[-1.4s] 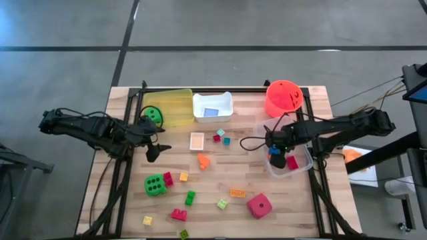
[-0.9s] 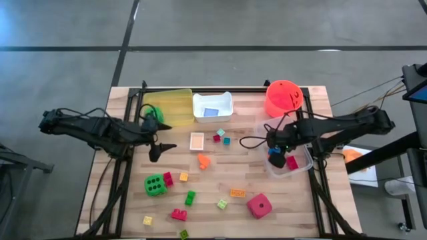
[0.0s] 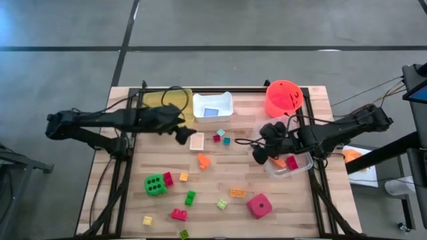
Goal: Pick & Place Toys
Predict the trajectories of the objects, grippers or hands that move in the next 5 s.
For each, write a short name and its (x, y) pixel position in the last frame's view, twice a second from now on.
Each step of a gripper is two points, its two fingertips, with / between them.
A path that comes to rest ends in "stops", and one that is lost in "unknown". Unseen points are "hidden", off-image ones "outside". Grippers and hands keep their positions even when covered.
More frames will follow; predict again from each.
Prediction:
orange and white card box: (197, 141) (197, 141) (197, 141) (197, 141) (196, 142) (196, 143) (197, 143) (199, 136) (204, 110) (207, 101) (206, 107)
robot's left gripper: (185, 121)/(195, 131) (187, 122)/(200, 129) (187, 129)/(201, 134) (188, 132)/(202, 138) (188, 135)/(202, 141) (189, 140)/(202, 147) (192, 139)/(202, 144) (195, 131)/(205, 136) (201, 103)/(210, 110) (207, 93)/(214, 102) (207, 103)/(213, 111)

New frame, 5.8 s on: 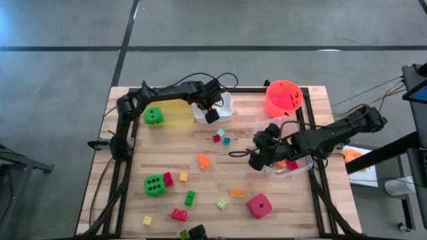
robot's left gripper: (208, 105)/(213, 114) (206, 111)/(211, 120) (206, 111)/(211, 120) (205, 111)/(212, 121) (205, 108)/(212, 118) (205, 108)/(212, 118) (206, 108)/(213, 118) (204, 111)/(211, 121) (203, 110)/(211, 121) (201, 105)/(210, 115) (181, 121)/(190, 133)

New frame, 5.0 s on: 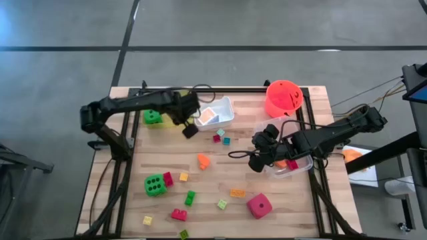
robot's left gripper: (181, 121)/(190, 133) (165, 151)/(170, 168) (151, 169)/(156, 186) (149, 171)/(152, 188) (155, 173)/(156, 191) (154, 172)/(157, 190) (154, 172)/(159, 189) (155, 174)/(158, 191) (155, 174)/(158, 191) stops

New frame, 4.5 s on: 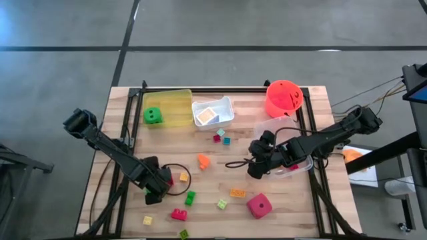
green foam die: (155, 185) (155, 185) (155, 185) hidden hidden (169, 109) (173, 105) (171, 106) (166, 107) (163, 110) (160, 114)
robot's left gripper: (157, 173)/(159, 190) (158, 176)/(159, 189) (155, 177)/(157, 191) (158, 155)/(161, 169) (165, 114)/(170, 127) (168, 97)/(174, 109) (175, 95)/(179, 106) (170, 95)/(175, 106) (166, 99)/(171, 109) (162, 105)/(166, 116) (162, 107)/(165, 118)

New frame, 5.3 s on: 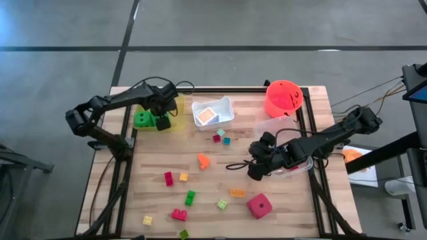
robot's right gripper: (244, 161)/(250, 147) (244, 161)/(250, 147) (244, 161)/(250, 147) (244, 161)/(250, 147) (244, 161)/(250, 147) (244, 161)/(250, 147) (245, 162)/(250, 148) (244, 162)/(250, 148) (235, 158)/(242, 144) stops

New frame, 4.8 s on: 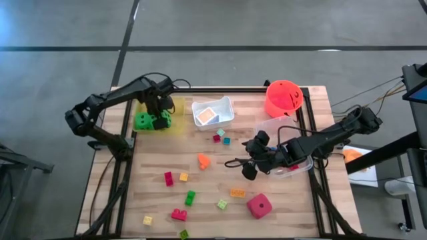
green foam die: (161, 119) (161, 120) (167, 120) (170, 118) (170, 121) (170, 122) (170, 122) (167, 125) stops
robot's left gripper: (157, 114)/(162, 127) (156, 113)/(161, 127) (165, 113)/(169, 126) (164, 110)/(169, 124) (167, 115)/(170, 128) (168, 115)/(170, 128) (168, 115)/(171, 129) (168, 116)/(171, 129) (163, 119)/(166, 132) (159, 128)/(164, 140) (155, 148)/(170, 156)
robot's right gripper: (235, 159)/(242, 145) (234, 155)/(241, 141) (206, 138)/(212, 130) (186, 122)/(187, 122) (175, 122)/(175, 122) (173, 123)/(173, 123) (174, 122)/(174, 122) (174, 123)/(174, 123) (180, 129)/(180, 129) (211, 143)/(211, 143) (233, 153)/(233, 153)

